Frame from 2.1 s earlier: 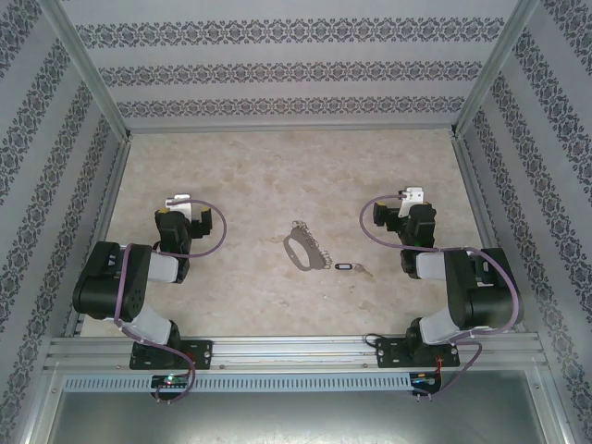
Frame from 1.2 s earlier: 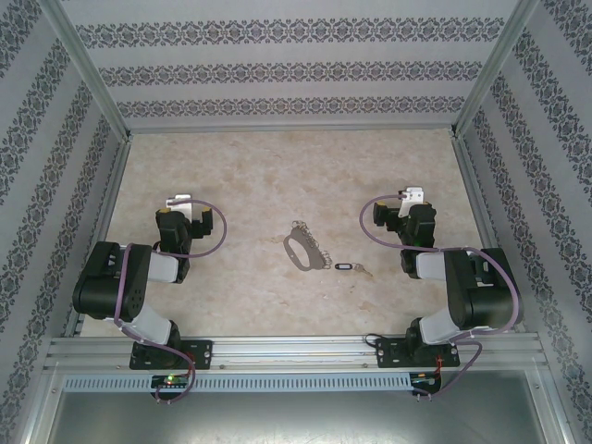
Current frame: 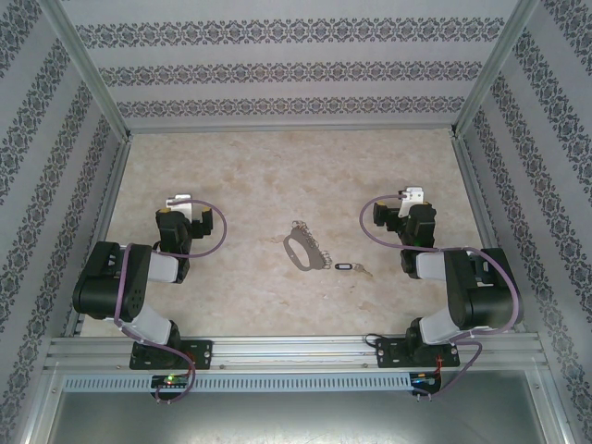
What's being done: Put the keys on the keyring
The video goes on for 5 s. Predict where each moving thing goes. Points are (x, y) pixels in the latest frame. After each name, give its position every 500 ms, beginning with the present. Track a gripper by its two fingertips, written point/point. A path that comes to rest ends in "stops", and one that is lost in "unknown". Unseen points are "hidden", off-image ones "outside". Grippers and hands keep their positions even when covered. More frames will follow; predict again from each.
robot's left gripper: (171, 209)/(203, 209) (171, 209)/(203, 209) (171, 209)/(203, 209) (166, 196)/(200, 194) (211, 203)/(242, 203) (244, 239)/(272, 246) (242, 260)/(267, 260) (235, 252)/(262, 252) (232, 251)/(259, 252) stops
robot's right gripper: (382, 202)/(413, 202) (382, 202)/(413, 202) (382, 202)/(413, 202) (375, 193)/(408, 191) (363, 210)/(396, 209) (338, 260)/(365, 258) (323, 272)/(343, 261) (322, 275)/(332, 267) (324, 273)/(329, 268) stops

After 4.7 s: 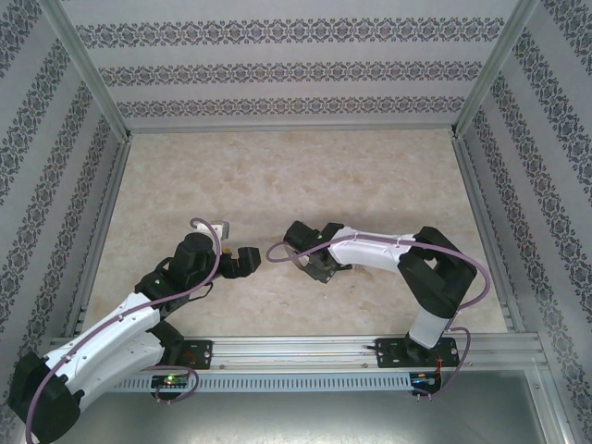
robot's right gripper: (325, 270)/(329, 265) (326, 269)/(328, 266) (326, 265)/(327, 265) (307, 272)/(307, 271) (308, 280)/(308, 280) (309, 281)/(313, 277) (308, 284)/(314, 278) (305, 283)/(315, 273) (305, 283)/(314, 275) (311, 278)/(316, 274) (315, 279)/(319, 274)

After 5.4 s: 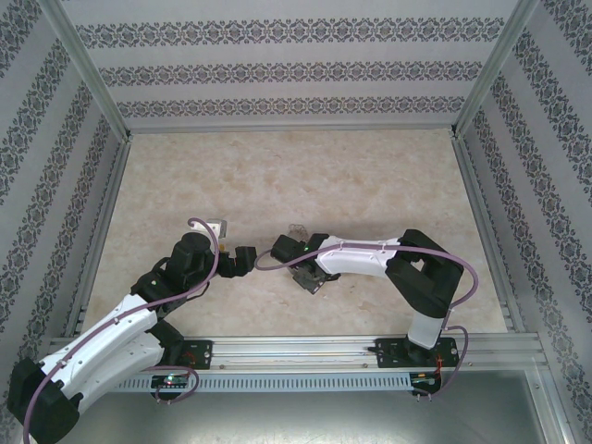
metal keyring holder with rings: (302, 252) (299, 258) (294, 266) (294, 286) (297, 293) (308, 287) (292, 288) (290, 298) (301, 292) (293, 298) (290, 302)
robot's left gripper: (225, 247)/(254, 250) (224, 247)/(253, 250) (233, 242)/(256, 252) (254, 243)/(265, 261) (277, 246)/(282, 271) (286, 256)/(287, 279) (290, 264)/(290, 285) (290, 265)/(290, 285) (296, 266)/(295, 283) (298, 268)/(297, 280) (298, 269)/(298, 277)
robot's right gripper: (317, 277)/(319, 275) (310, 269)/(311, 268) (302, 269)/(302, 269) (299, 265)/(299, 264) (299, 265)/(299, 264) (303, 274)/(303, 273) stops

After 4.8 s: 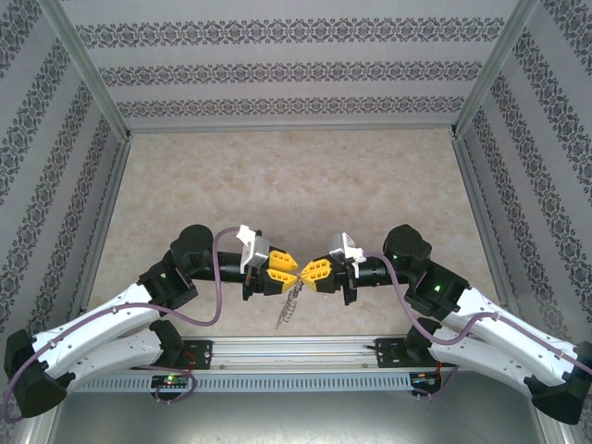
metal keyring holder with rings: (290, 302) (291, 301) (293, 299) (293, 299) (291, 300) (287, 290) (279, 282) (274, 280) (274, 280) (273, 280) (274, 274)
robot's left gripper: (298, 269)/(298, 279) (299, 271)/(298, 276) (299, 270)/(298, 277) (299, 270)/(298, 277) (298, 274)/(298, 274) (291, 267)/(291, 268) (280, 257)/(280, 257) (272, 255)/(272, 255) stops
robot's right gripper: (301, 278)/(301, 277) (301, 277)/(301, 276) (302, 277)/(302, 276) (301, 275)/(301, 275) (301, 273)/(301, 273) (315, 272)/(324, 245) (338, 264)/(359, 258) (346, 268)/(367, 267) (342, 275)/(363, 275) (339, 277)/(358, 278) (339, 277)/(358, 277)

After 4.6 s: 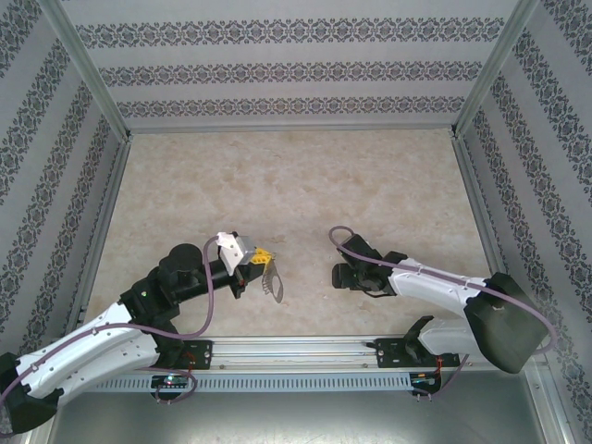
metal keyring holder with rings: (273, 280) (274, 273) (275, 267) (274, 268) (273, 270) stops
robot's right gripper: (338, 278)/(357, 279) (339, 276)/(358, 277) (339, 275)/(357, 275) (333, 263)/(351, 263) (334, 261)/(350, 260) (341, 260)/(360, 260) (345, 262)/(358, 262) (343, 269)/(353, 268) (344, 273)/(356, 273) (344, 273)/(355, 272) (342, 274)/(349, 273)

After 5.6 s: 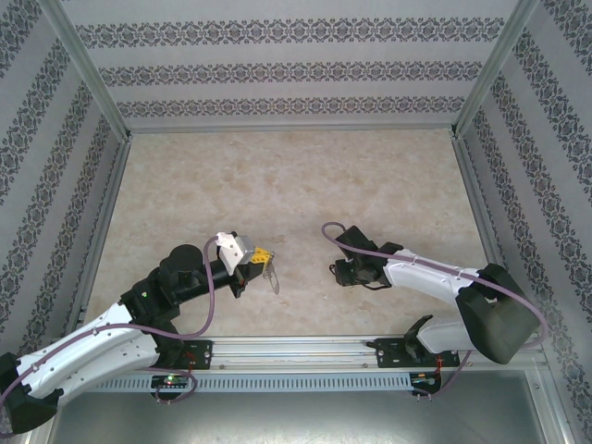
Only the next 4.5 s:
metal keyring holder with rings: (272, 275) (274, 273) (275, 272) (273, 273) (274, 272) (280, 277) (286, 282) (287, 284) stops
key with black tag: (347, 268) (347, 268) (347, 268) (344, 268) (331, 268) (314, 275) (296, 282) (294, 279) stops
robot's left gripper: (270, 256)/(270, 256) (270, 256)/(270, 256) (269, 256)/(269, 256) (269, 256)/(269, 256) (270, 255)/(270, 255) (281, 264)/(281, 264) (285, 268)/(285, 268) stops
robot's right gripper: (341, 275)/(348, 274) (342, 275)/(347, 274) (344, 276)/(347, 276) (343, 274)/(343, 274) (333, 263)/(334, 263) (316, 278)/(316, 277) (300, 276)/(300, 276) (296, 272)/(296, 271) stops

